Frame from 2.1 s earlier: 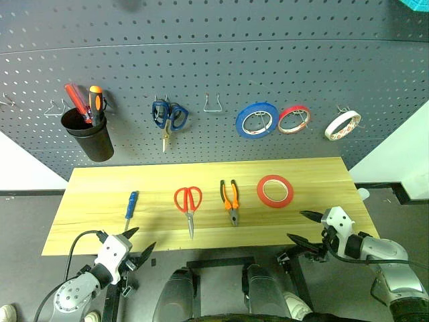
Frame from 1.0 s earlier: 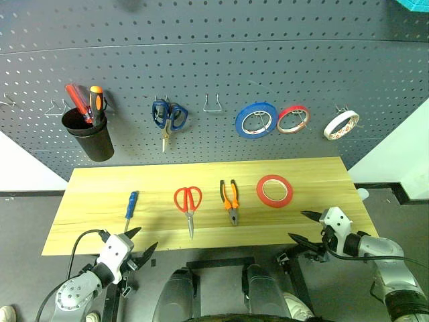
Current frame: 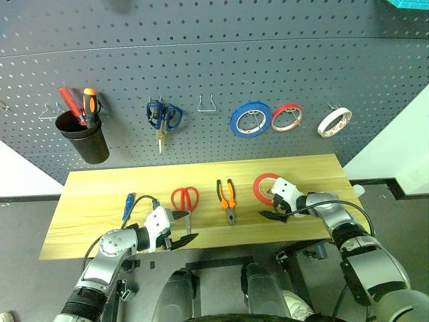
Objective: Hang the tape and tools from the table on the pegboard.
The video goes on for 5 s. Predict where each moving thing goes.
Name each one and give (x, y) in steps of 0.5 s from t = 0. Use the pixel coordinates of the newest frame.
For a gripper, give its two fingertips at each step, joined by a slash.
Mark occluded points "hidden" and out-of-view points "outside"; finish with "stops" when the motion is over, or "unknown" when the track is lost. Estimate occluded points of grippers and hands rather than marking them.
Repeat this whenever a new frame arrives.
wide red tape roll: (271, 189) (269, 189) (274, 189) (287, 175) (294, 144) (280, 130) (284, 126) (281, 125) (281, 123) stops
red-handled scissors: (186, 209) (183, 209) (183, 209) (183, 209) (180, 209) stops
blue screwdriver: (127, 213) (124, 215) (125, 215) (124, 216) (120, 217) (120, 217) (120, 217) hidden hidden (117, 217) (116, 217)
left gripper: (190, 213)/(199, 233) (190, 217)/(200, 237) (187, 215)/(197, 235) (177, 202)/(190, 221) (175, 184)/(189, 202) (176, 185)/(191, 203) (176, 184)/(191, 204) (163, 189)/(178, 206) (145, 200)/(159, 215) (136, 204)/(150, 219) (138, 204)/(151, 219)
right gripper: (267, 191)/(259, 213) (269, 195)/(263, 212) (273, 198)/(271, 204) (288, 188)/(286, 193) (293, 158)/(293, 166) (280, 142)/(281, 154) (278, 143)/(276, 168) (256, 178)/(251, 204) (229, 186)/(225, 210) (212, 187)/(212, 205) (216, 190)/(216, 203)

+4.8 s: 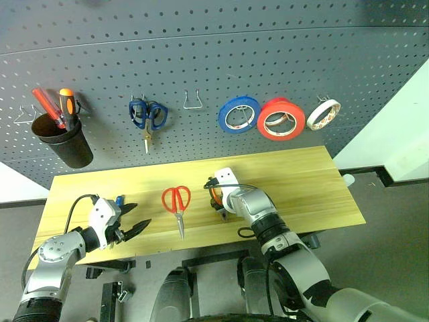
wide red tape roll: (282, 121) (282, 121) (282, 119) (284, 115) (288, 112) (289, 111) (288, 111) (289, 111) (293, 111) stops
orange and black pliers: (221, 199) (225, 193) (202, 146) (181, 78) (182, 47) (180, 49) (189, 73) (193, 82) (196, 82) (199, 82) (201, 82)
blue screwdriver: (117, 217) (115, 217) (114, 216) (114, 215) (112, 213) (112, 213) (113, 212) (114, 210) (116, 209) stops
left gripper: (138, 204)/(151, 219) (137, 205)/(151, 219) (121, 178)/(140, 191) (101, 154)/(126, 166) (99, 157)/(125, 169) (100, 159)/(126, 171) (103, 163)/(127, 175) (130, 194)/(157, 197) (159, 207)/(186, 207) (165, 207)/(189, 208) (170, 207)/(181, 207)
right gripper: (213, 190)/(213, 203) (220, 191)/(221, 202) (210, 143)/(202, 159) (199, 79)/(180, 103) (198, 51)/(174, 69) (194, 46)/(170, 69) (200, 47)/(170, 80) (231, 113)/(210, 154) (252, 185)/(249, 223) (260, 197)/(261, 235) (261, 192)/(260, 229)

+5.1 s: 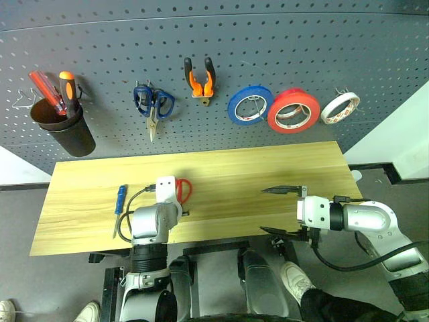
wide red tape roll: (294, 113) (294, 113) (294, 113) (294, 113) (292, 113) (290, 113) (287, 113) (286, 114) (286, 115) stops
orange and black pliers: (201, 82) (202, 83) (202, 83) (202, 83) (199, 83) (197, 84) (194, 84) (194, 86) stops
red-handled scissors: (178, 201) (179, 199) (183, 197) (184, 199) (182, 199) (181, 199) (180, 200) (180, 201) (180, 201) (181, 202) (176, 186)
left gripper: (171, 207)/(179, 207) (158, 194)/(164, 195) (142, 178)/(149, 179) (145, 180)/(156, 182) (154, 185)/(164, 198) (159, 189)/(167, 204) (165, 192)/(169, 206) (168, 196)/(170, 206) (169, 201)/(170, 205) (170, 202)/(171, 205) (168, 193)/(170, 196)
right gripper: (261, 191)/(259, 227) (255, 164)/(250, 204) (248, 131)/(238, 176) (244, 131)/(235, 176) (247, 140)/(236, 181) (252, 152)/(241, 189) (261, 166)/(249, 199) (266, 184)/(255, 217) (264, 197)/(258, 231) (265, 197)/(259, 231) (261, 180)/(253, 216)

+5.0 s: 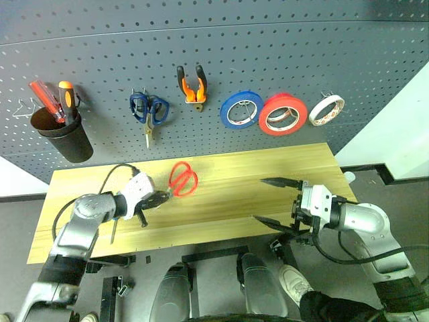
red-handled scissors: (176, 186) (128, 148) (111, 127) (131, 129) (154, 125) (153, 125) (149, 123) (147, 125) (148, 125) (149, 123) (146, 125)
blue screwdriver: (117, 214) (119, 214) (121, 212) (120, 212) (118, 214) (119, 213) (120, 213) (121, 212) (108, 182) (32, 52) (32, 63)
left gripper: (168, 193)/(170, 196) (132, 164)/(136, 168) (118, 143)/(123, 147) (131, 141)/(139, 147) (121, 163)/(144, 167) (111, 195)/(134, 198) (113, 203)/(134, 205) (121, 202)/(128, 204) (110, 170)/(115, 174) (23, 35)/(36, 38) (24, 46)/(36, 49)
right gripper: (261, 180)/(253, 216) (249, 128)/(240, 173) (239, 122)/(233, 170) (236, 129)/(230, 177) (237, 143)/(231, 188) (243, 179)/(239, 218) (252, 197)/(250, 234) (254, 190)/(251, 227) (253, 147)/(246, 189) (253, 87)/(244, 137) (251, 101)/(242, 146)

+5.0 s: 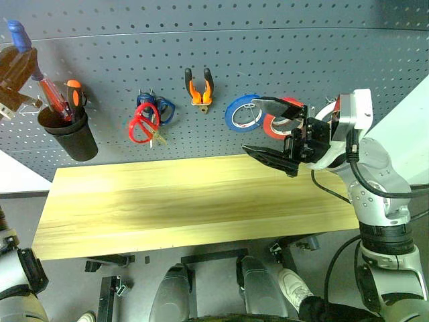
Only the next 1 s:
blue screwdriver: (32, 63) (74, 119) (79, 121)
left gripper: (24, 46)/(36, 49) (1, 66)/(37, 75) (106, 194)/(128, 210)
right gripper: (251, 101)/(242, 146) (253, 117)/(243, 158) (270, 188)/(263, 220)

